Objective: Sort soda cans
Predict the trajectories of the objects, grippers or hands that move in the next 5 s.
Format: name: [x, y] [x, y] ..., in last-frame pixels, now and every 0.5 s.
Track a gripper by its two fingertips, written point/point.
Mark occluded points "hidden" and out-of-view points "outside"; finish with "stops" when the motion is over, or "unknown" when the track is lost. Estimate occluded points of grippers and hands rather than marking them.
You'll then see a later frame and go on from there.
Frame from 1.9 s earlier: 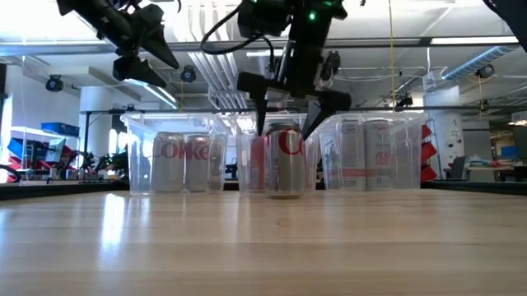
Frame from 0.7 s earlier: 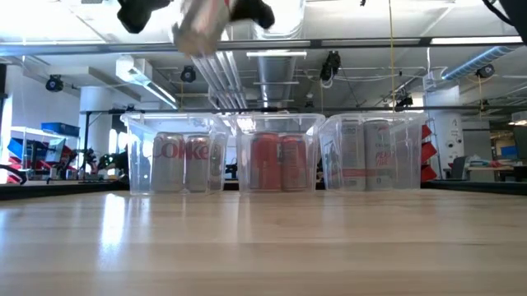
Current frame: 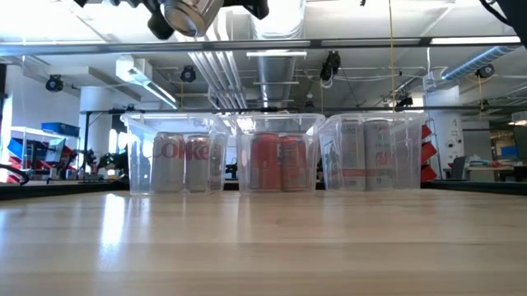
silver Diet Coke can: [197, 7] [192, 5] [188, 3] hidden hidden hidden hidden hidden hidden [236, 1] [228, 8]
robot's left gripper: [194, 7]/outside [216, 17]/outside outside outside outside outside outside outside outside outside [215, 4]/outside
robot's right gripper: outside outside/[202, 1] outside outside outside outside outside outside outside/[231, 8] outside/[232, 12] outside/[254, 8]

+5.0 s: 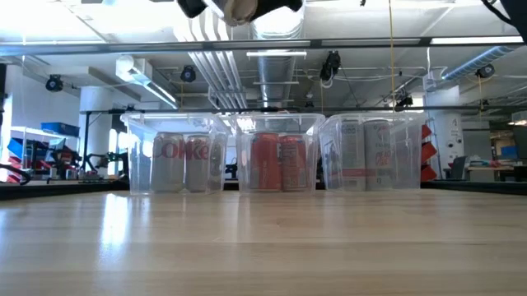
silver Diet Coke can: [231, 3] [179, 73] [176, 104] [177, 132] [177, 156] hidden hidden hidden hidden hidden hidden
robot's left gripper: [219, 1]/outside [174, 76]/[183, 71] [174, 108]/[183, 105] [173, 131]/[184, 129] [174, 144]/[185, 142] [178, 143]/[181, 143] [182, 153]/[182, 154] [184, 155]/[186, 156] [193, 111]/[200, 103] [188, 60]/[182, 32] [169, 100]/[171, 70]
robot's right gripper: outside/[250, 11] outside/[270, 3] outside/[267, 9] outside/[266, 9] outside/[266, 14] outside/[263, 23] outside/[257, 20] outside/[257, 19] outside [260, 22]/[277, 39] [213, 49]/[226, 59]

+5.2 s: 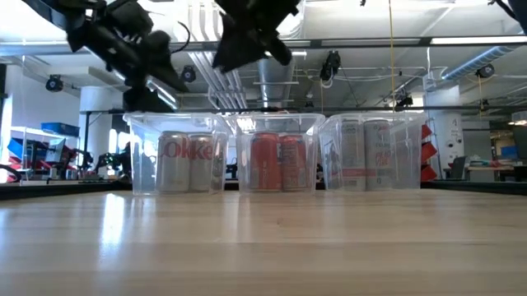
robot's left gripper: [175, 114]/[185, 94] [184, 48]/[181, 20] [188, 22]/outside [184, 18]/outside [167, 46]/[154, 27] [138, 84]/[121, 70] [135, 88]/[107, 74] [136, 83]/[109, 74] [137, 86]/[110, 77] [138, 90]/[111, 82] [139, 96]/[111, 88]
robot's right gripper: [212, 62]/[218, 65] outside outside [384, 17]/[384, 17] [412, 46]/[412, 46] [412, 62]/[412, 62] [419, 82]/[419, 82] stops

